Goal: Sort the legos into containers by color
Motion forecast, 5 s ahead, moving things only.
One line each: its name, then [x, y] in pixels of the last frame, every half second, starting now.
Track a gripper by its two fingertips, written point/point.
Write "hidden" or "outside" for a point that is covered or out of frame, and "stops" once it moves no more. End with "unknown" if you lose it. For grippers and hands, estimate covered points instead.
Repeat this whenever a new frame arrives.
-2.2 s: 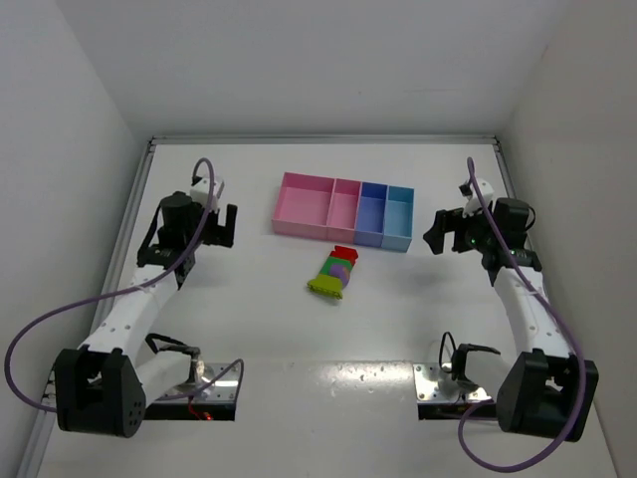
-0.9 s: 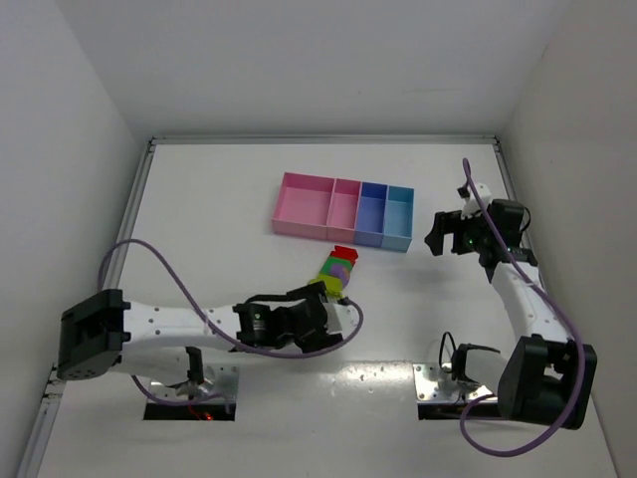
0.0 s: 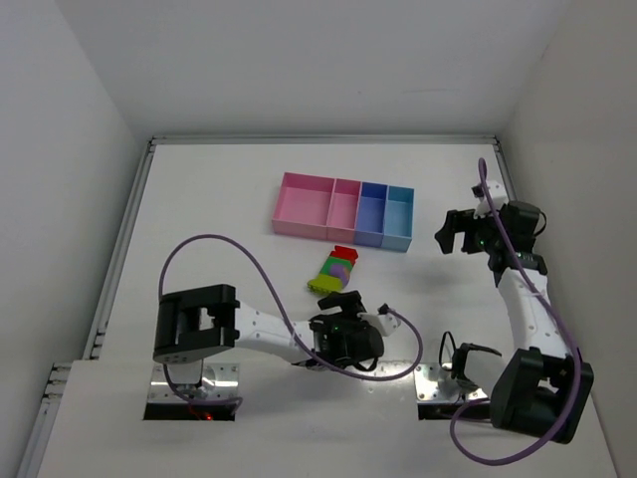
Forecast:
red lego brick: [346, 251] [348, 250] [352, 249] [354, 251] [355, 254] [355, 253] [356, 255] [352, 267] [351, 275] [354, 274] [359, 263]
red lego brick: [342, 257] [344, 256] [347, 256] [349, 258] [351, 259] [351, 258] [351, 260] [347, 272] [345, 279] stops
small green lego brick: [339, 263] [341, 262] [343, 262] [345, 264] [346, 265] [345, 265] hidden hidden hidden [339, 283] [336, 283]
green and purple lego piece: [337, 270] [338, 269] hidden hidden [341, 271] [341, 270] hidden hidden hidden [334, 288] hidden
lime and green lego piece: [326, 284] [327, 284] [326, 284] [325, 285] [327, 287] [327, 287] [326, 288] [319, 296] [313, 301] stops
robot's left gripper: [335, 292]/[348, 317] [324, 290]/[330, 299] [330, 290]/[330, 290] [317, 255]/[341, 283] [318, 257]/[343, 277] [321, 272]/[345, 292] [319, 276]/[344, 295] [317, 283]/[333, 300] [312, 287]/[322, 309] [314, 283]/[325, 305] [317, 276]/[328, 299]
robot's right gripper: [436, 234]/[469, 229] [438, 236]/[470, 231] [431, 240]/[461, 233] [410, 250]/[433, 238] [400, 256]/[421, 240] [401, 256]/[423, 240] [401, 256]/[424, 241] [394, 260]/[414, 246] [352, 267]/[362, 258] [344, 272]/[349, 268] [345, 272]/[347, 272]

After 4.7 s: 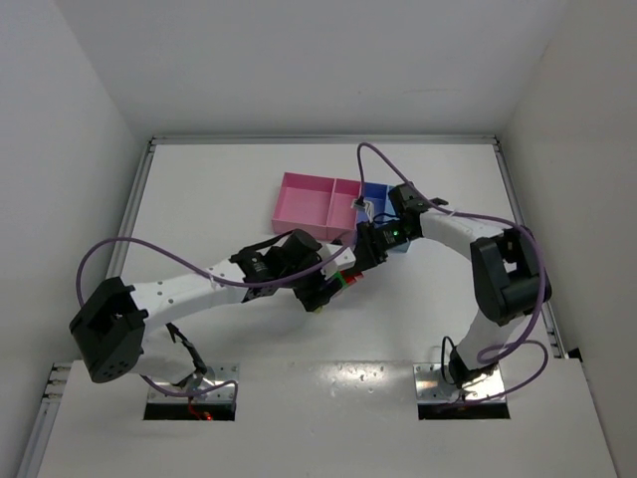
red lego brick: [355, 273] [361, 256] [375, 235] [364, 217] [351, 207] [344, 215] [350, 221] hidden hidden hidden hidden
red lego brick: [347, 278] [339, 280] [333, 280] [319, 264] [310, 251] [311, 251] [314, 253] [315, 256] [316, 256] [316, 252] [317, 251]
small green lego brick: [340, 281] [333, 284] [327, 283] [314, 268] [305, 256] [306, 256] stops
green and purple lego piece: [335, 286] hidden hidden hidden hidden hidden [305, 265] stops
lime and green lego piece: [314, 298] [307, 301] [302, 300] [292, 288] [286, 279] stops
robot's left gripper: [318, 278]/[328, 301] [310, 279]/[321, 302] [302, 280]/[314, 303] [296, 273]/[309, 294] [280, 261]/[297, 278] [281, 260]/[297, 277] [286, 264]/[302, 281] [287, 266]/[302, 284] [287, 266]/[302, 284] [288, 262]/[303, 280] [288, 261]/[303, 279]
robot's right gripper: [344, 274]/[348, 273] [351, 265]/[352, 265] [367, 246]/[373, 243] [379, 207]/[388, 205] [341, 197]/[350, 197] [333, 203]/[354, 202] [312, 219]/[323, 214] [303, 250]/[308, 246] [307, 251]/[313, 246] stops

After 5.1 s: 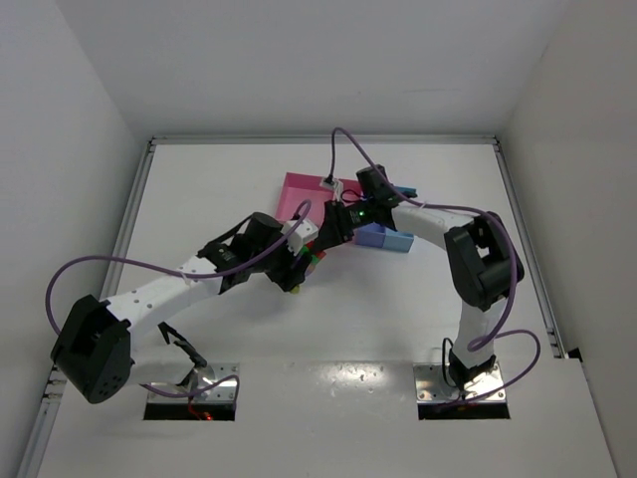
red lego brick: [317, 251] [335, 213] [344, 211] [338, 215] hidden hidden hidden hidden [338, 215] stops
small green lego brick: [310, 256] [311, 254] [310, 253] [310, 253] [310, 253] [309, 254] [309, 254] [309, 254] [328, 230] [324, 199] hidden
green and purple lego piece: [306, 263] [307, 261] [306, 260] [306, 260] [306, 260] [305, 260] [305, 261] [305, 261] [306, 261] [295, 251] [293, 249]
lime and green lego piece: [290, 279] [291, 278] [290, 277] [290, 277] [290, 277] [289, 277] [289, 278] [289, 278] [289, 278] [283, 268] [281, 266]
robot's left gripper: [288, 260]/[303, 278] [288, 259]/[304, 277] [286, 257]/[302, 275] [286, 257]/[302, 275] [286, 257]/[302, 275] [286, 257]/[302, 275] [285, 259]/[301, 277] [285, 259]/[301, 277] [286, 258]/[302, 276] [274, 249]/[292, 265] [271, 247]/[289, 262]
robot's right gripper: [311, 250]/[314, 249] [333, 221]/[336, 220] [343, 202]/[351, 202] [334, 208]/[353, 206] [311, 236]/[317, 234] [303, 248]/[307, 246] [304, 251]/[311, 248] [306, 251]/[308, 250] [324, 232]/[326, 232] [329, 203]/[334, 203] [308, 211]/[322, 208]

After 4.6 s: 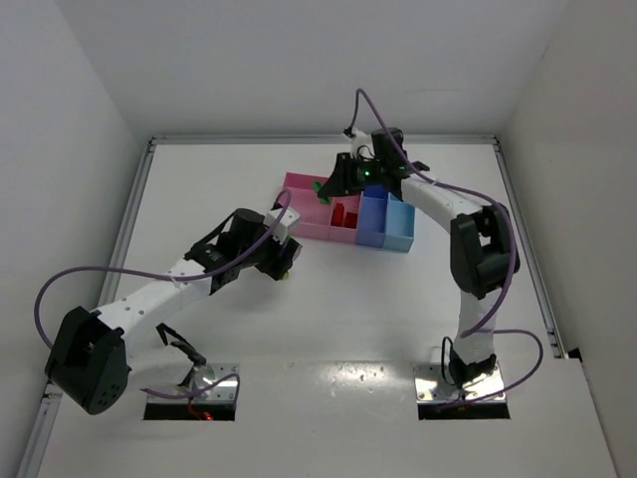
small green lego brick: [321, 192] hidden hidden hidden hidden hidden [304, 217] stops
green and purple lego piece: [293, 249] [293, 249] [293, 249] [293, 249] [293, 248] [302, 227] [317, 197] [319, 211] [326, 211] [324, 251] [331, 279]
rounded purple lego brick: hidden hidden hidden hidden hidden hidden [290, 258] [293, 270] [293, 280] [289, 268] [287, 263]
lime and green lego piece: [281, 266] [281, 266] [281, 267] [280, 267] [280, 267] [282, 264] [281, 268] [284, 281] [284, 290] [281, 279] [280, 275]
robot's left gripper: [273, 248]/[291, 263] [270, 247]/[289, 262] [273, 250]/[291, 265] [273, 249]/[291, 265] [273, 250]/[291, 266] [275, 244]/[293, 260] [272, 249]/[291, 264] [276, 263]/[293, 278] [277, 273]/[294, 287] [276, 267]/[293, 281] [268, 257]/[286, 270]
robot's right gripper: [320, 194]/[325, 193] [307, 211]/[322, 209] [301, 223]/[306, 225] [289, 246]/[294, 248] [291, 245]/[293, 246] [306, 212]/[309, 212] [319, 197]/[323, 196] [322, 213]/[326, 213] [329, 212]/[332, 213] [327, 228]/[331, 228] [331, 282]/[341, 276]

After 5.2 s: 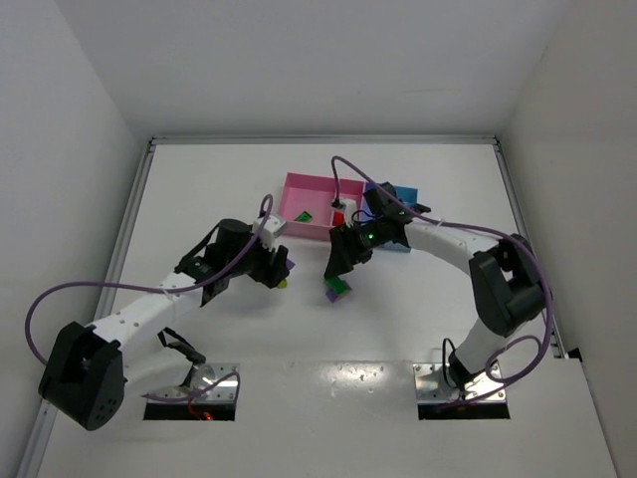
rounded purple lego brick: [287, 264] [298, 277] [306, 285] stops
lime and green lego piece: [280, 276] [289, 287] [296, 294] stops
robot's left gripper: [270, 258]/[288, 272] [288, 270]/[301, 286] [301, 279]/[308, 295] stops
robot's right gripper: [325, 276]/[337, 268] [312, 271]/[317, 264] [315, 280]/[317, 267] [308, 292]/[307, 275] [309, 294]/[308, 279] [308, 293]/[307, 277] [307, 289]/[306, 283] [311, 282]/[310, 276] [326, 257]/[327, 250] [318, 281]/[317, 266] [310, 293]/[308, 278]

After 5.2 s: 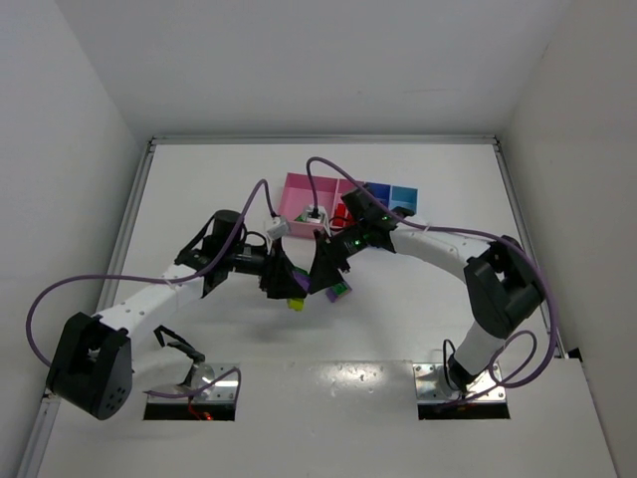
rounded purple lego brick: [305, 282] [305, 281] [306, 269] [328, 233] [360, 209] [377, 210] [373, 226] [373, 226] hidden hidden hidden
lime and green lego piece: [296, 293] [296, 292] [297, 290] [295, 300] [295, 297] [295, 289] [292, 282] [274, 254] [251, 236] [235, 236] [223, 240]
robot's left gripper: [303, 279]/[307, 294] [304, 279]/[307, 293] [303, 273]/[308, 288] [301, 288]/[306, 302] [297, 283]/[304, 298] [296, 275]/[305, 290] [290, 268]/[301, 280] [266, 241]/[285, 238] [240, 235]/[257, 222] [227, 235]/[239, 217] [219, 242]/[227, 222]
robot's right gripper: [308, 290]/[307, 283] [308, 288]/[307, 283] [311, 269]/[311, 265] [333, 230]/[334, 227] [366, 207]/[374, 204] [377, 210]/[386, 208] [368, 216]/[389, 210] [325, 243]/[338, 229] [291, 245]/[308, 234] [237, 228]/[255, 218] [230, 232]/[249, 222]

